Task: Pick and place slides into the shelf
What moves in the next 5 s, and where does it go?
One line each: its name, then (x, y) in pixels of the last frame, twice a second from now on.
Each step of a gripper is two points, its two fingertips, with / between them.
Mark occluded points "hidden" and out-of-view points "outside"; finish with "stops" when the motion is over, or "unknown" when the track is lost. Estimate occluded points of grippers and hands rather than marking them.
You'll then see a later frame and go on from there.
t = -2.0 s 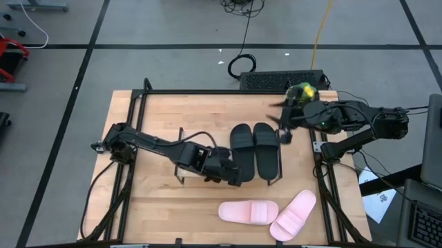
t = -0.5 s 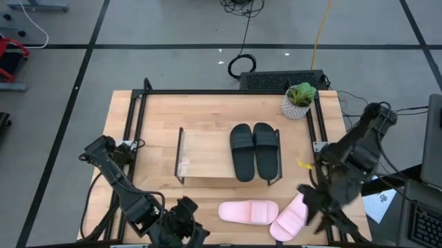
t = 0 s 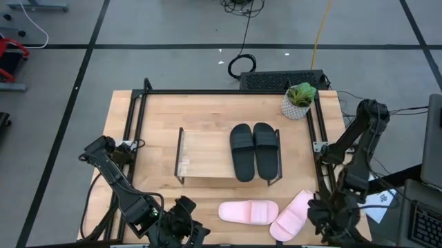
pink slide sandal: (293, 216) (293, 216) (293, 216) (293, 216) (293, 216) (294, 207) (296, 198) (298, 189) (298, 173) (266, 154) (253, 129)
robot's left gripper: (203, 226)/(211, 232) (203, 226)/(210, 232) (201, 224)/(209, 229) (200, 224)/(208, 229) (200, 224)/(208, 229) (200, 224)/(208, 229) (200, 224)/(208, 229) (206, 213)/(214, 218) (226, 191)/(232, 200) (233, 172)/(241, 185) (237, 153)/(246, 166)
robot's right gripper: (323, 245)/(318, 238) (306, 224)/(303, 218) (301, 219)/(299, 214) (299, 221)/(297, 215) (296, 227)/(294, 221) (298, 225)/(297, 225) (311, 231)/(311, 231) (309, 198)/(309, 198) (312, 184)/(312, 184) (278, 163)/(278, 163) (260, 138)/(260, 138)

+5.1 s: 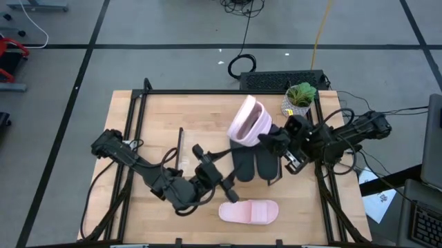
pink slide sandal: (249, 122) (251, 124) (252, 127) (250, 126) (241, 123) (229, 131) (226, 133) (224, 138) (223, 141) stops
robot's left gripper: (235, 147)/(245, 159) (232, 135)/(243, 145) (233, 139)/(243, 150) (228, 139)/(238, 149) (213, 138)/(224, 148) (213, 135)/(224, 145) (222, 136)/(233, 147) (224, 138)/(234, 149) (221, 135)/(232, 145) (222, 134)/(225, 136) (212, 135)/(215, 138)
robot's right gripper: (259, 134)/(259, 134) (266, 126)/(266, 126) (265, 135)/(265, 135) (258, 134)/(258, 134) (250, 134)/(250, 134) (239, 143)/(239, 143) (236, 142)/(236, 142) (236, 145)/(236, 145) (235, 153)/(235, 153) (235, 157)/(234, 156) (240, 166)/(236, 162)

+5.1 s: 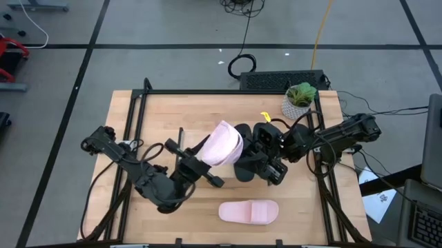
pink slide sandal: (222, 143) (220, 143) (182, 114) (160, 100) (197, 144) (215, 168) (216, 167) (207, 152) (203, 151) (198, 150) (201, 143)
robot's left gripper: (211, 134)/(214, 136) (208, 133)/(211, 135) (201, 125)/(204, 127) (172, 115)/(174, 117) (207, 173)/(208, 174) (217, 195)/(219, 196) (216, 187)/(218, 188) (206, 171)/(207, 171) (193, 165)/(193, 165) (191, 169)/(192, 169) (196, 162)/(197, 162)
robot's right gripper: (241, 168)/(235, 164) (233, 172)/(226, 165) (230, 171)/(223, 163) (273, 152)/(265, 142) (279, 159)/(273, 149) (261, 146)/(257, 137) (262, 132)/(258, 124) (262, 129)/(258, 122) (248, 129)/(245, 121) (228, 107)/(225, 104) (227, 99)/(224, 98)

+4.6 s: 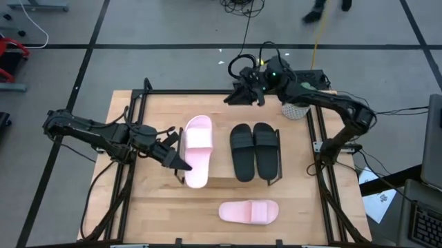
pink slide sandal: (198, 150) (202, 141) (211, 144) (209, 138) (200, 118) (200, 127) (204, 134) stops
robot's left gripper: (192, 169)/(192, 169) (199, 160)/(200, 160) (207, 163)/(207, 163) (206, 157)/(206, 157) (201, 137)/(201, 137) (199, 143)/(199, 144) (199, 153)/(199, 153) stops
robot's right gripper: (228, 104)/(224, 102) (226, 100)/(222, 99) (222, 105)/(219, 104) (221, 107)/(218, 106) (220, 104)/(216, 100) (222, 101)/(220, 96) (221, 110)/(218, 106) (220, 116)/(217, 112) (209, 105)/(206, 101) (210, 114)/(208, 110) (211, 115)/(210, 111)

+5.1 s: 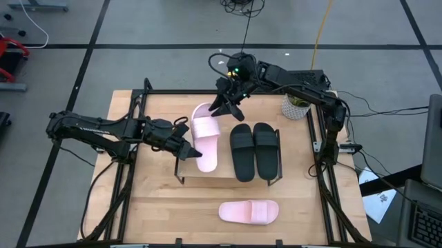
pink slide sandal: (205, 136) (204, 137) (204, 139) (204, 139) (205, 136) (207, 124) (207, 116) (198, 133) (195, 143) stops
robot's left gripper: (201, 154)/(202, 155) (201, 154)/(201, 154) (198, 155)/(199, 155) (198, 155)/(199, 156) (200, 154)/(201, 155) (193, 152)/(195, 153) (171, 127)/(172, 128) (169, 125)/(169, 125) stops
robot's right gripper: (211, 116)/(209, 111) (210, 122)/(208, 118) (210, 127)/(208, 123) (212, 132)/(211, 130) (211, 126)/(211, 126) (215, 112)/(215, 112) (216, 103)/(216, 103) (207, 123)/(207, 123) (199, 130)/(199, 130) stops

